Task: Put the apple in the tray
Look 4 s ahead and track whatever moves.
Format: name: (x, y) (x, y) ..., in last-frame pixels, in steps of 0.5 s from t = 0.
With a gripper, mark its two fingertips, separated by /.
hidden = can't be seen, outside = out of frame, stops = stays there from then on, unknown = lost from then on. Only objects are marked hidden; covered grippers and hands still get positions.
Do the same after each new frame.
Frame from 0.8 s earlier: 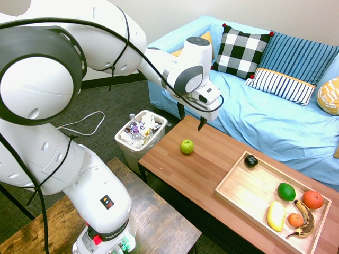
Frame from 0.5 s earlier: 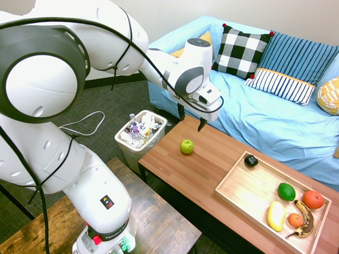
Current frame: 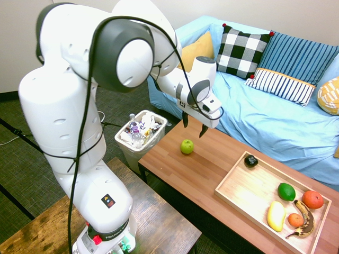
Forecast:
green apple: (186, 147) (186, 147) (186, 147) (186, 147) (205, 150) (229, 154) (253, 158) (266, 176) (264, 185)
robot gripper: (185, 128)/(200, 138) (183, 133)/(197, 142) (180, 141)/(193, 149) (179, 144)/(190, 152) (197, 147)/(208, 156) (221, 151)/(232, 161) (245, 155)/(255, 167) (257, 171)/(266, 185) (256, 180)/(265, 194)

